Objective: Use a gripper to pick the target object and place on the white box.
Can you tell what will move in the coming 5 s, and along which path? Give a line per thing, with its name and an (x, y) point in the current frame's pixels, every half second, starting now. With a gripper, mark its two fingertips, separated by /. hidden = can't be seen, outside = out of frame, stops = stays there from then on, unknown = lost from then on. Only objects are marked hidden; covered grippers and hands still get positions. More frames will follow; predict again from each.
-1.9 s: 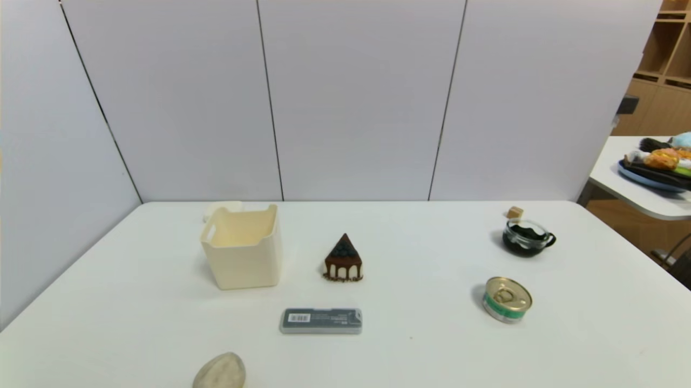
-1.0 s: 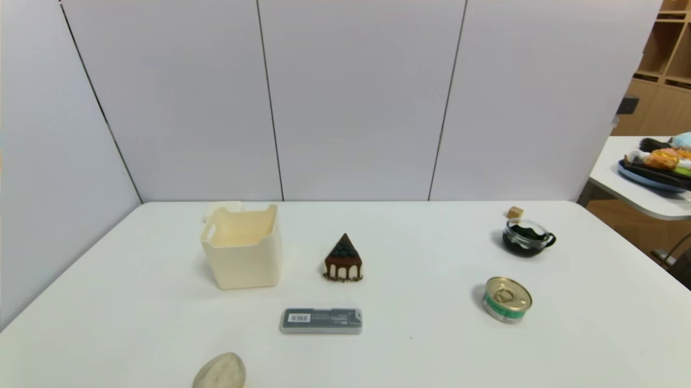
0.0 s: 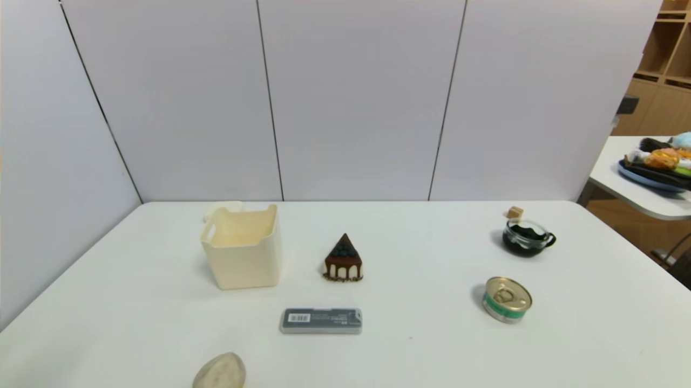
robot's left gripper: outside outside (190, 31)/(250, 46) (287, 151)/(332, 173) (322, 186)/(364, 210) (327, 212)/(369, 234) (328, 228)/(370, 249) (325, 241)/(368, 260) (325, 243)/(368, 262) (330, 244)/(367, 260) (332, 248)/(351, 256)

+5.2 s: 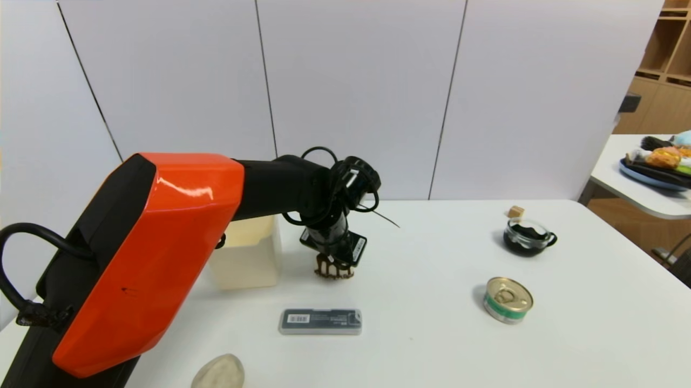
chocolate cake slice: (335, 255) (339, 226) (314, 176) (277, 139) (233, 171) (230, 190) (239, 214) (240, 241) (237, 251) stops
robot's left gripper: (331, 248)/(350, 256) (335, 221)/(355, 228) (322, 157)/(344, 161) (267, 131)/(292, 134) (212, 168)/(240, 172) (218, 178)/(244, 181) (228, 194)/(257, 198) (223, 195)/(267, 201) (219, 180)/(271, 188) (179, 107)/(244, 115) (70, 139)/(150, 167)

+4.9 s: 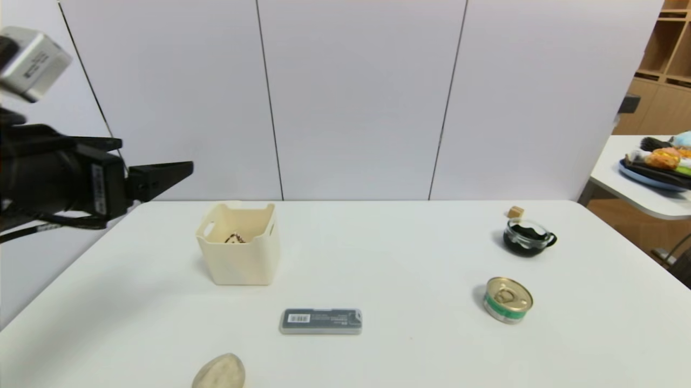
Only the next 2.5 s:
robot's left gripper: (116, 139)/(188, 160) outside/(17, 200) outside outside outside outside

